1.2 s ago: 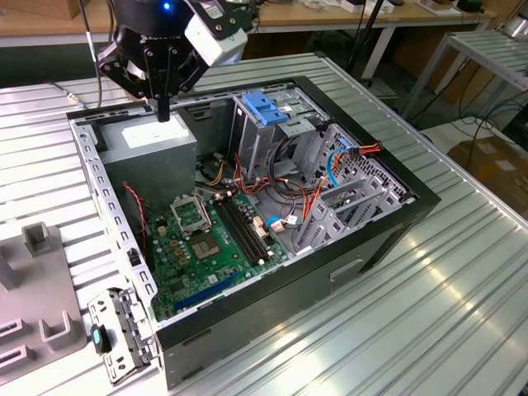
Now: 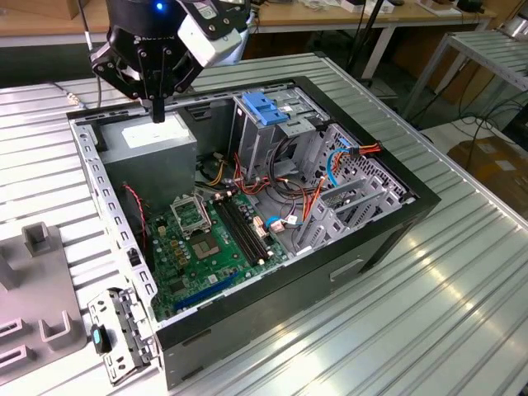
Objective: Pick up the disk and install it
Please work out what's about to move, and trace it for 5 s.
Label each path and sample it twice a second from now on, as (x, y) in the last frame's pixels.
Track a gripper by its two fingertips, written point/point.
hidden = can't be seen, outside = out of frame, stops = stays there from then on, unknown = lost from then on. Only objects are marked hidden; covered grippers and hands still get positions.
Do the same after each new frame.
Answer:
gripper: (160, 122)/(160, 122) (158, 123)/(157, 123) (155, 123)/(155, 124) (152, 124)/(151, 124) (148, 125)/(148, 125) (146, 125)/(146, 126) (144, 126)/(143, 126) (141, 127)/(141, 127) (139, 127)/(139, 127) (136, 128)/(136, 128) (134, 128)/(134, 128)

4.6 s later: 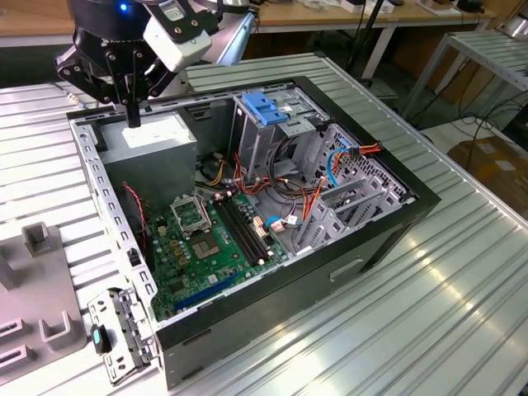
gripper: (136, 128)/(136, 128) (134, 128)/(133, 128) (131, 129)/(131, 129) (129, 129)/(128, 129) (126, 130)/(126, 130) (123, 131)/(123, 131) (120, 131)/(120, 131) (117, 132)/(117, 132) (114, 133)/(114, 133) (111, 133)/(111, 133) (109, 134)/(108, 134)

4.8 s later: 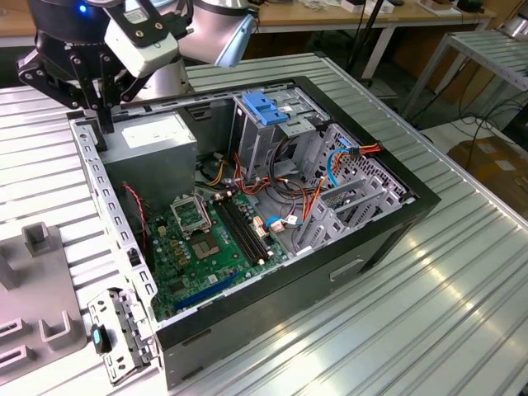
gripper: (110, 134)/(109, 134) (107, 134)/(107, 134) (104, 135)/(104, 135) (101, 136)/(101, 136) (98, 136)/(98, 136) (95, 137)/(94, 137) (90, 138)/(90, 138) (87, 139)/(86, 139) (83, 140)/(82, 140) (76, 141)/(75, 141) (64, 139)/(64, 139)

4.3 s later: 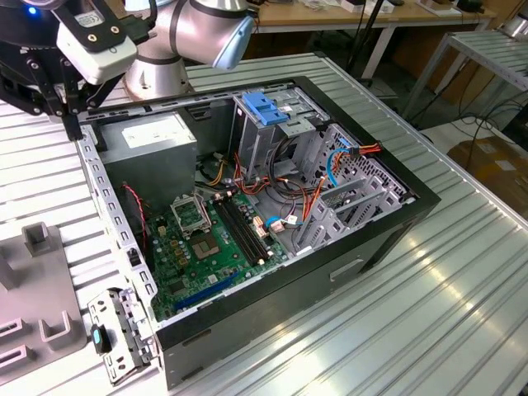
gripper: (79, 141)/(78, 141) (70, 141)/(69, 141) (59, 139)/(58, 139) (44, 142)/(44, 142) (32, 146)/(32, 146) (22, 149)/(21, 149) (14, 151)/(13, 151) (2, 154)/(1, 154) outside outside outside

